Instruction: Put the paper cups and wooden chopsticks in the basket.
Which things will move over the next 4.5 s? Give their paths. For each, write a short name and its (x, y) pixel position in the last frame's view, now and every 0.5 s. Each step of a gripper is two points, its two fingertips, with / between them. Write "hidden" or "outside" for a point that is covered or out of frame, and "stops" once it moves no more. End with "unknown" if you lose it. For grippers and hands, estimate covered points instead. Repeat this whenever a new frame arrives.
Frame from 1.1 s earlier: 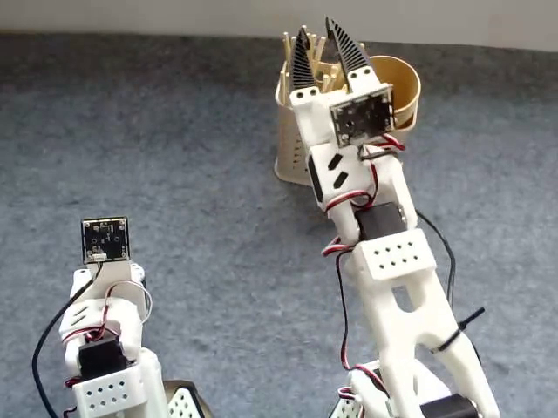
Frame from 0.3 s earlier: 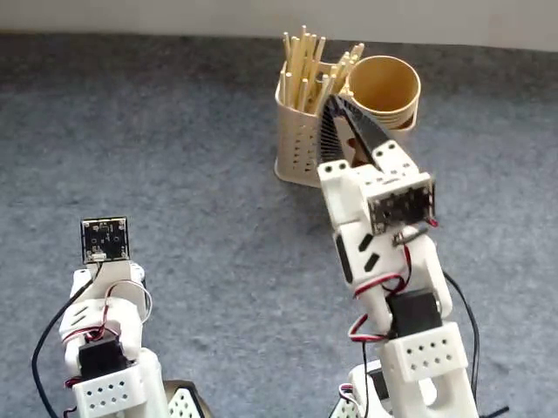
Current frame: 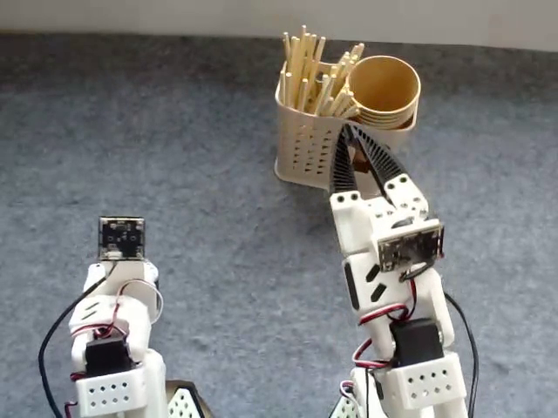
left gripper: (137, 293)/(143, 293) (160, 299)/(167, 300) (160, 299)/(167, 300) (161, 307)/(167, 307) stops
right gripper: (344, 125)/(349, 124) (362, 169)/(366, 167) (342, 219)/(346, 218) (350, 253)/(355, 252) (351, 294)/(357, 293) stops

